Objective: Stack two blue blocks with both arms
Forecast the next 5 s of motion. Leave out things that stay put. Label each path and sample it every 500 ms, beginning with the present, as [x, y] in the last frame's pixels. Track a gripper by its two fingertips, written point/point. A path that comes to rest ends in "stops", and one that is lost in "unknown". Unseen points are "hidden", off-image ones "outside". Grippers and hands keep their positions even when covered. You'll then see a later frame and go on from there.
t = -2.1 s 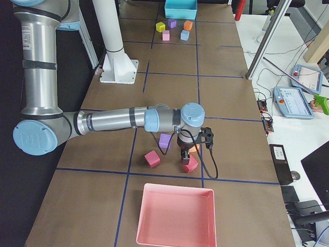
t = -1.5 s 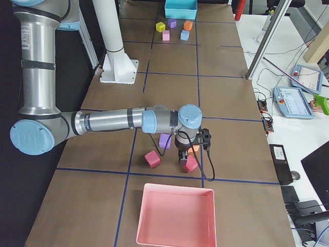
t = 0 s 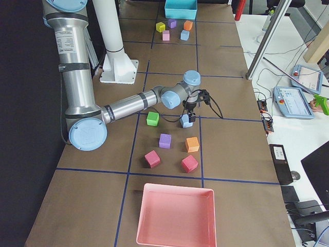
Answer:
light blue block: [186, 121] [186, 121] [186, 121] [188, 117] [188, 100] [184, 72] [181, 73] stops
left gripper: [192, 122]/[190, 118] [190, 124]/[187, 119] [188, 126]/[186, 120] [188, 121]/[187, 115] [187, 104]/[187, 98] [181, 76]/[183, 71] [177, 76]/[179, 71] [176, 75]/[178, 71] [175, 75]/[177, 71] [176, 76]/[178, 72] [180, 78]/[180, 75]

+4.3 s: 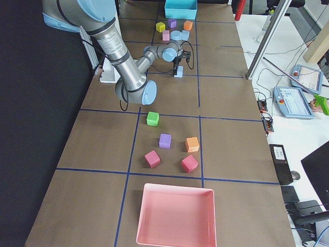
left gripper: [175, 75]/[177, 71] [178, 77]/[179, 74] [182, 79]/[182, 76] [185, 81]/[184, 79] [185, 83]/[183, 81] [184, 85]/[182, 83] [183, 87]/[182, 85] [183, 95]/[182, 93] [184, 104]/[183, 102] [184, 112]/[184, 109] [185, 115]/[185, 112]
right gripper: outside outside outside [184, 25]/[189, 24] [184, 28]/[189, 27] [184, 31]/[188, 29] [184, 34]/[187, 32] [181, 40]/[184, 39] [178, 47]/[180, 46] [175, 54]/[177, 52] [176, 59]/[178, 57]

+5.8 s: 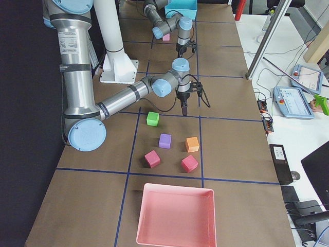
left gripper: [185, 116]/[185, 113] [185, 116]/[185, 113] [185, 116]/[185, 114] [189, 122]/[188, 120] [196, 134]/[195, 131] [202, 146]/[201, 143] [200, 156]/[198, 152] [198, 165]/[196, 161] [196, 169]/[194, 166] stops
right gripper: [178, 60]/[180, 58] [178, 61]/[180, 59] [179, 61]/[181, 59] [180, 52]/[182, 50] [184, 33]/[185, 31] [187, 14]/[188, 13] outside outside outside outside outside

